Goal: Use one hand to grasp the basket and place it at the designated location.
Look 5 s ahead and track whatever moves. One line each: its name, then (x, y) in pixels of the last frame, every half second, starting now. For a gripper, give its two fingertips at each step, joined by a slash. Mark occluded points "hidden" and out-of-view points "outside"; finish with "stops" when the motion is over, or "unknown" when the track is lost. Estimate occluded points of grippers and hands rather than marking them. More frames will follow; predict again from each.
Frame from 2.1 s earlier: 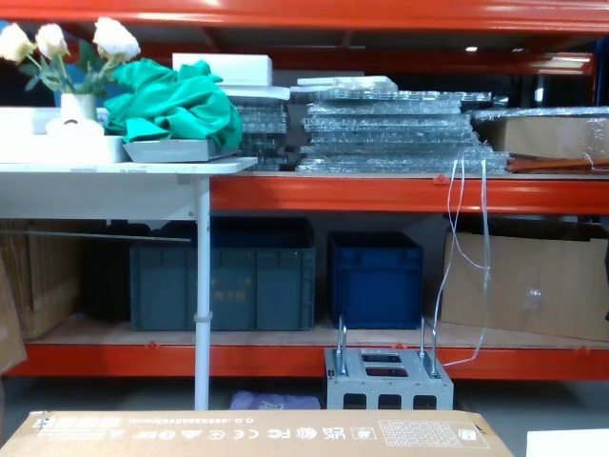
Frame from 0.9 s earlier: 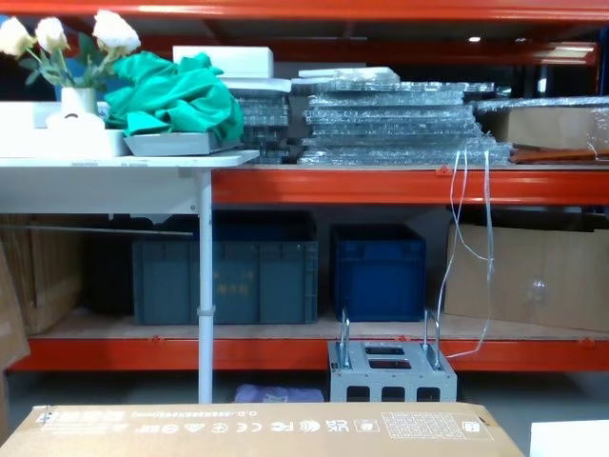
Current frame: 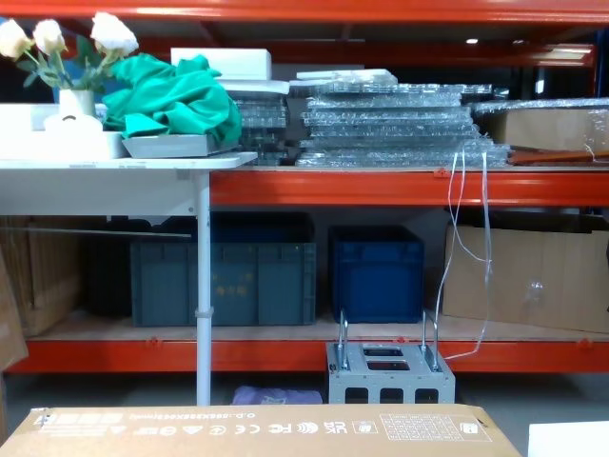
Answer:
clear plastic basket with red handle: hidden hidden hidden (597, 290) (566, 311) (532, 328) (495, 342) (464, 357) (443, 365) (423, 371) (396, 378)
black robot gripper: outside outside outside outside outside outside (554, 295)/(558, 301) (518, 331)/(523, 337) (484, 348)/(491, 355) (453, 361)/(461, 369) (421, 385)/(430, 393)

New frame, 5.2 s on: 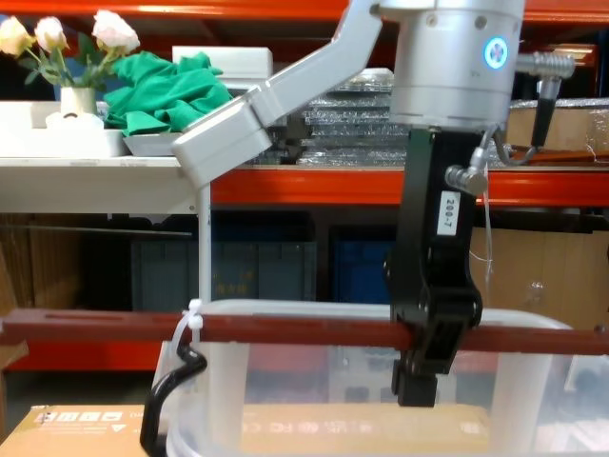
clear plastic basket with red handle: (385, 381) (393, 397) (406, 404) (405, 410) (412, 422) stops
black robot gripper: (408, 394)/(418, 403) (419, 431)/(426, 440) (429, 439)/(436, 447) (430, 453)/(437, 455) (436, 455)/(443, 455) (440, 455)/(447, 455) (440, 455)/(450, 455) (433, 455)/(457, 455) (429, 450)/(465, 455) (430, 434)/(472, 455) (432, 417)/(479, 455)

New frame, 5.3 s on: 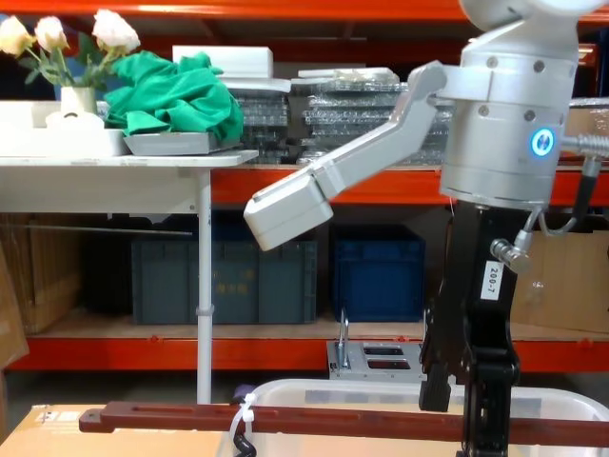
black robot gripper: (433, 408)/(483, 455) (433, 352)/(475, 405) (434, 296)/(466, 353) (450, 248)/(479, 306) (461, 221)/(489, 280) (455, 245)/(481, 306) (443, 286)/(469, 352) (429, 332)/(454, 398) (423, 375)/(448, 441) (437, 405)/(468, 455) (446, 430)/(485, 455)

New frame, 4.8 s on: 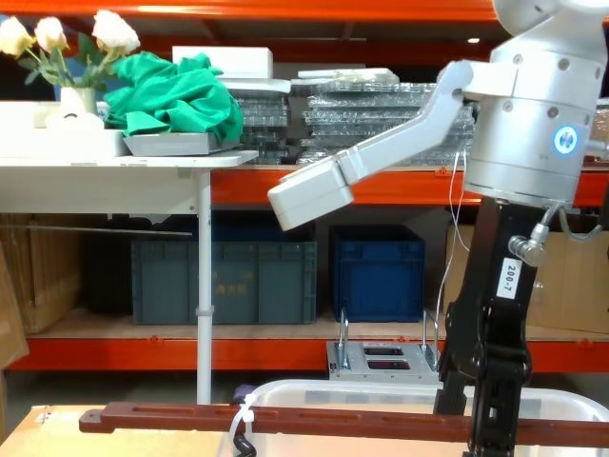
clear plastic basket with red handle: (414, 423) (414, 423) (414, 423) (414, 423) (414, 423) (414, 423) (415, 408) (417, 380) (429, 339) (458, 299) (490, 262)
black robot gripper: (446, 422)/(483, 455) (445, 441)/(487, 455) (443, 455)/(489, 455) (443, 455)/(482, 455) (447, 455)/(467, 455) (452, 455)/(461, 455) (453, 432)/(461, 436) (453, 379)/(460, 389) (453, 287)/(458, 296) (496, 214)/(499, 221) (552, 177)/(555, 183)

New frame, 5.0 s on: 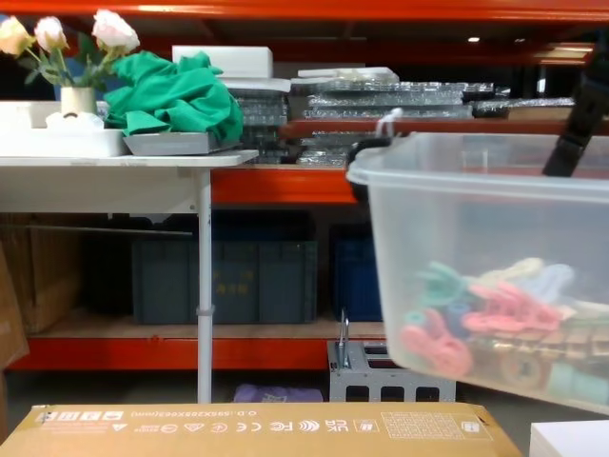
clear plastic basket with red handle: (490, 262) (529, 252) (569, 276) (596, 290) hidden hidden hidden hidden hidden hidden hidden

